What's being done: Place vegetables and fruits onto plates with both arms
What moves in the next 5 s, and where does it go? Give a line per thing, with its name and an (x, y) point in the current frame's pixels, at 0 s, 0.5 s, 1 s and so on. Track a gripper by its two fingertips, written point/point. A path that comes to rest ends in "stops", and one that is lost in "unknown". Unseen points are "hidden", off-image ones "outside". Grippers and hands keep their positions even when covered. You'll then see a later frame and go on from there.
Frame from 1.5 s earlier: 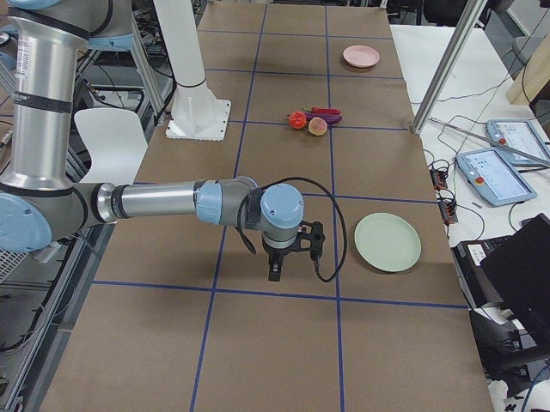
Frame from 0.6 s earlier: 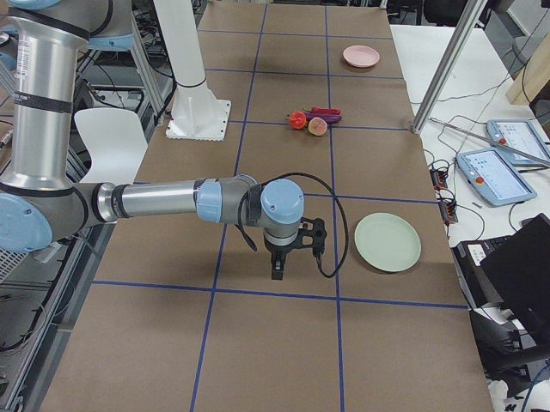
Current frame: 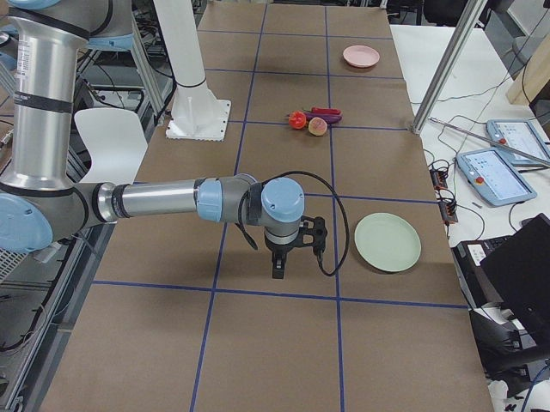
robot's left gripper: outside outside/(324, 1) (326, 15)/(323, 18) (321, 45)/(322, 50) (319, 78)/(321, 83) (324, 93)/(326, 100) (323, 102)/(325, 109) (323, 104)/(325, 110) (322, 107)/(324, 112) stops

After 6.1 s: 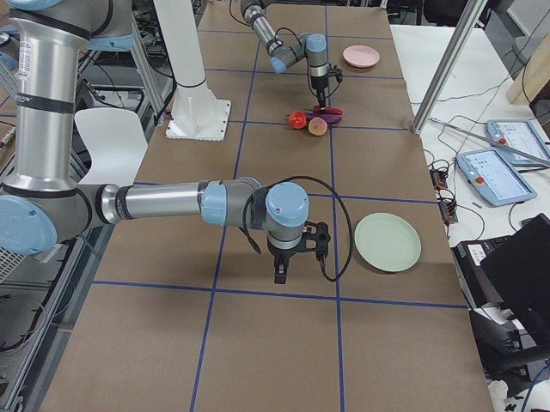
red chili pepper: (327, 111) (339, 95) (352, 80) (361, 62) (367, 47) (369, 44) (367, 48) (365, 53) stops
robot's left gripper: (322, 111)/(323, 114) (335, 99)/(336, 102) (347, 83)/(348, 85) (356, 61)/(357, 64) (361, 46)/(361, 49) (362, 43)/(363, 47) (363, 45)/(364, 49) (362, 48)/(362, 53) (363, 43)/(364, 55) (365, 41)/(366, 54) (366, 40)/(367, 52)
robot's right gripper: (283, 244)/(281, 275) (295, 236)/(295, 267) (313, 216)/(314, 244) (332, 175)/(334, 199) (337, 143)/(337, 162) (336, 131)/(334, 149) (332, 122)/(330, 138) (333, 113)/(329, 129) (332, 107)/(328, 122) (325, 112)/(323, 126) (321, 116)/(318, 130)

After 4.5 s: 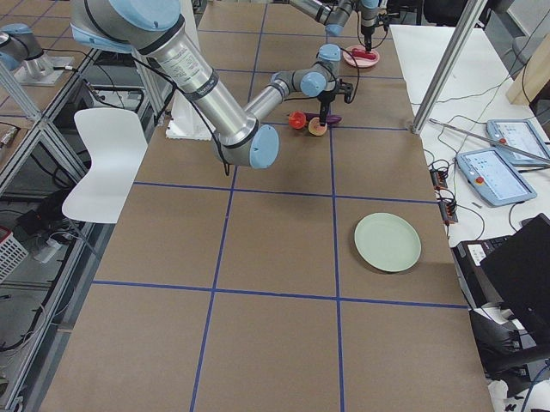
yellow-pink peach: (317, 126) (317, 126) (318, 126) (320, 126) (321, 125) (337, 139) (353, 155) (370, 170) (375, 189) (380, 208) (382, 215)
robot's left gripper: (365, 41)/(366, 54) (366, 40)/(367, 53) (367, 39)/(369, 51) (367, 36)/(369, 48) (365, 41)/(368, 52) (350, 70)/(353, 80) (334, 92)/(337, 102) (329, 105)/(332, 116) (327, 111)/(330, 122) (324, 114)/(326, 125) (325, 117)/(326, 123)
robot's right gripper: (326, 111)/(323, 125) (322, 116)/(319, 129) (318, 119)/(315, 132) (317, 122)/(314, 135) (322, 119)/(319, 130) (343, 114)/(340, 127) (356, 132)/(355, 146) (364, 159)/(367, 175) (374, 190)/(379, 206) (377, 203)/(382, 220) (377, 208)/(382, 225)

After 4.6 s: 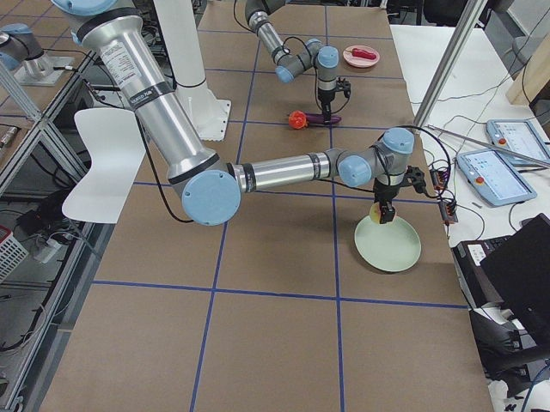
purple eggplant: (320, 118) (325, 109) (335, 90) (349, 61) (361, 40) (366, 40) (371, 39) (373, 41) (368, 49) (364, 57) (364, 57)
yellow-pink peach: (382, 213) (383, 216) (384, 221) (385, 226) stops
robot's left gripper: (324, 114)/(326, 125) (327, 115)/(328, 120) (342, 91)/(344, 97) (355, 59)/(356, 64) (370, 38)/(370, 43) (378, 37)/(378, 43) (381, 37)/(381, 43) (378, 43)/(378, 49) (370, 53)/(370, 59) (372, 45)/(371, 59) (377, 38)/(375, 52)
robot's right gripper: (377, 204)/(382, 221) (377, 210)/(383, 226) (377, 212)/(384, 227) (378, 218)/(386, 234) (378, 194)/(386, 213) (366, 157)/(370, 176) (345, 135)/(344, 153) (328, 123)/(326, 140) (322, 119)/(320, 136) (315, 117)/(313, 133) (306, 113)/(304, 128)

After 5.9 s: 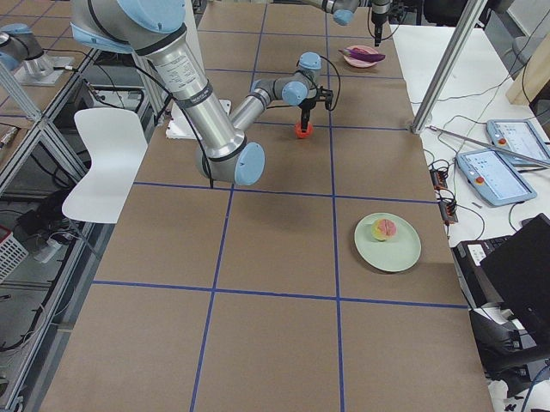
red pomegranate: (303, 129) (303, 129) (303, 129) (304, 128) (309, 117) (321, 118) (338, 131) (358, 170) (374, 204) (381, 221) (388, 238)
robot's left gripper: (376, 33)/(375, 47) (374, 31)/(374, 44) (373, 24)/(373, 38) (370, 20)/(370, 33) (361, 12)/(358, 25) (340, 9)/(335, 19) (331, 8)/(325, 18) (327, 3)/(321, 13) outside stops
robot's right gripper: (306, 118)/(304, 132) (304, 119)/(303, 133) (304, 122)/(302, 136) (304, 122)/(303, 136) (307, 110)/(306, 124) (320, 108)/(317, 122) (340, 125)/(339, 139) (361, 158)/(367, 174) (371, 203)/(381, 223) (382, 228)/(394, 248) (387, 237)/(399, 255)

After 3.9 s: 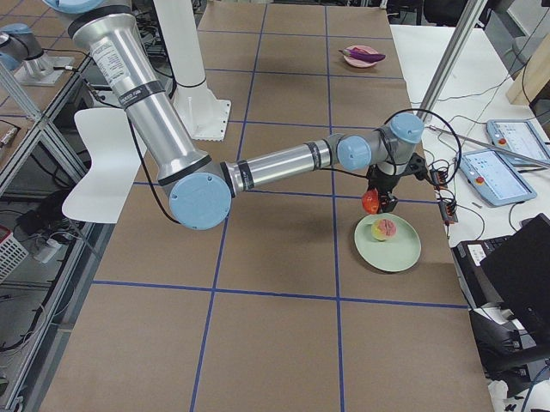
red pomegranate: (373, 201) (380, 218) (387, 235) (390, 245) (394, 250) (397, 252) stops
robot's left gripper: outside/(314, 2) outside outside outside outside outside outside outside outside outside outside
robot's right gripper: (370, 196)/(379, 214) (379, 224)/(390, 244) (388, 236)/(400, 255) (385, 233)/(398, 253) (386, 227)/(400, 248) (388, 209)/(400, 232) (359, 203)/(369, 231) (322, 214)/(326, 244) (303, 237)/(305, 269) (292, 251)/(291, 283) (289, 253)/(289, 284)

